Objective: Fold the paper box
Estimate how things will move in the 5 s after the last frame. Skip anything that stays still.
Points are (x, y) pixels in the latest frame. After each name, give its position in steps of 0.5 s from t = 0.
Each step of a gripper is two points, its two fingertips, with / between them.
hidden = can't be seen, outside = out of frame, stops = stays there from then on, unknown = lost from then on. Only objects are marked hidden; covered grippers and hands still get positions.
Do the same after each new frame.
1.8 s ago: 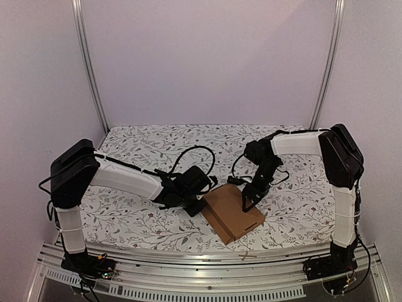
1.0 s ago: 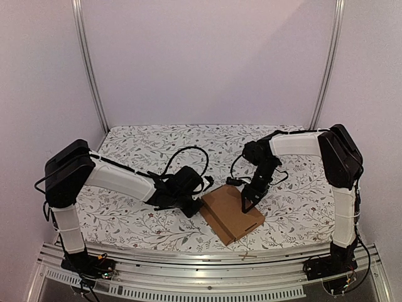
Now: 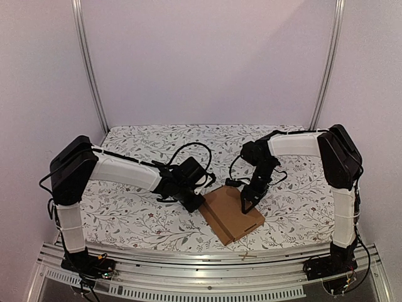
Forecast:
robot's left gripper: (198, 202)/(198, 202) (197, 202)/(198, 202) (195, 199)/(198, 202) (191, 195)/(194, 198) (192, 203)/(193, 204) (195, 203)/(196, 204) (189, 202)/(193, 205) (192, 201)/(194, 203) (195, 203)/(195, 203) stops
robot's right gripper: (244, 213)/(249, 207) (244, 214)/(250, 208) (243, 215)/(248, 208) (239, 205)/(244, 198) (238, 207)/(243, 201) stops

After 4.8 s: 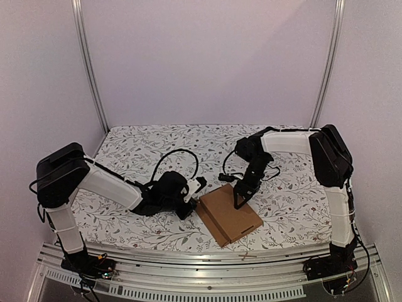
brown cardboard box: (228, 215) (227, 215) (227, 216) (226, 216) (225, 217) (224, 218) (221, 219) (220, 219) (219, 219) (215, 218) (211, 218)
robot's left gripper: (196, 203)/(196, 203) (196, 203)/(196, 203) (196, 202)/(196, 202) (196, 203)/(196, 203) (196, 202)/(196, 202) (196, 202)/(196, 202) (193, 202)/(193, 202) (192, 201)/(192, 201) (192, 202)/(192, 202) (184, 199)/(188, 203) (167, 190)/(174, 194)
robot's right gripper: (236, 208)/(242, 202) (236, 209)/(242, 203) (236, 210)/(242, 204) (235, 211)/(241, 205) (235, 212)/(241, 205) (233, 214)/(239, 207) (229, 215)/(236, 208) (228, 215)/(235, 209) (227, 215)/(235, 209) (224, 214)/(231, 206) (224, 205)/(231, 196)

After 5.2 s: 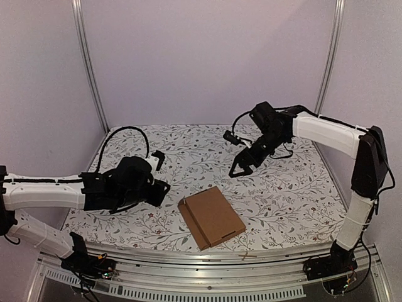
brown cardboard box: (211, 218) (211, 218) (211, 218) (211, 218) (211, 218) (211, 218) (212, 217) (217, 211) (226, 198) (230, 195) (230, 193)
robot's left gripper: (162, 185)/(170, 188) (155, 180)/(164, 181) (160, 181)/(169, 182) (192, 221)/(200, 228) (162, 233)/(175, 233) (169, 229)/(181, 224) (176, 227)/(188, 222) (182, 224)/(195, 220) (189, 221)/(202, 217) (211, 201)/(224, 198) (211, 192)/(225, 189)
robot's right gripper: (230, 176)/(240, 167) (231, 77)/(240, 93) (222, 82)/(226, 109) (250, 128)/(264, 126) (242, 173)/(253, 163) (233, 201)/(240, 193) (231, 208)/(235, 205) (237, 202)/(241, 200) (245, 198)/(249, 197) (246, 201)/(249, 200) (243, 206)/(247, 204)

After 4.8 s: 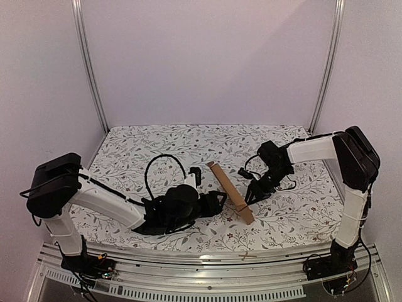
brown cardboard box: (231, 194) (230, 193) (229, 193) (220, 195) (197, 203) (192, 204) (191, 204) (192, 203) (197, 198) (201, 193) (204, 191)
robot's left gripper: (212, 197)/(225, 194) (211, 180)/(224, 177) (205, 170)/(219, 166) (205, 166)/(221, 162) (201, 174)/(215, 171) (155, 199)/(174, 196) (159, 203)/(177, 199) (156, 205)/(173, 200) (172, 196)/(186, 190) (191, 189)/(202, 184) (195, 186)/(204, 185)
robot's right gripper: (245, 204)/(249, 203) (240, 205)/(244, 204) (242, 207)/(245, 206) (228, 213)/(230, 212) (231, 207)/(233, 207) (217, 195)/(220, 192) (211, 203)/(212, 201) (213, 203)/(214, 201) (218, 203)/(219, 202) (221, 210)/(223, 209) (220, 208)/(222, 207)

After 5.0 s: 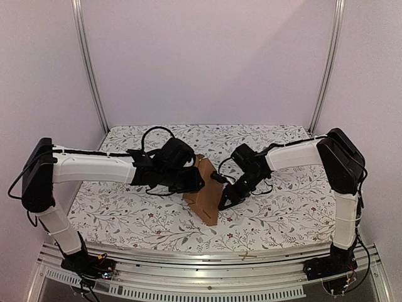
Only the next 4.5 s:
brown cardboard box: (204, 191) (208, 185) (205, 199) (203, 202) (202, 199) (201, 197) (202, 193) (200, 192) stops
robot's left gripper: (196, 186)/(204, 185) (202, 178)/(210, 181) (199, 202)/(203, 211) (198, 198)/(201, 210) (198, 198)/(200, 207) (198, 194)/(200, 203) (197, 189)/(200, 197) (196, 188)/(199, 195) (196, 187)/(200, 195) (194, 184)/(199, 191)
robot's right gripper: (220, 208)/(223, 207) (253, 175)/(254, 171) (260, 181)/(257, 169) (241, 186)/(237, 173) (235, 190)/(232, 182) (232, 182)/(229, 173) (234, 170)/(237, 166) (229, 172)/(231, 171) (228, 169)/(228, 169) (226, 167)/(226, 167)

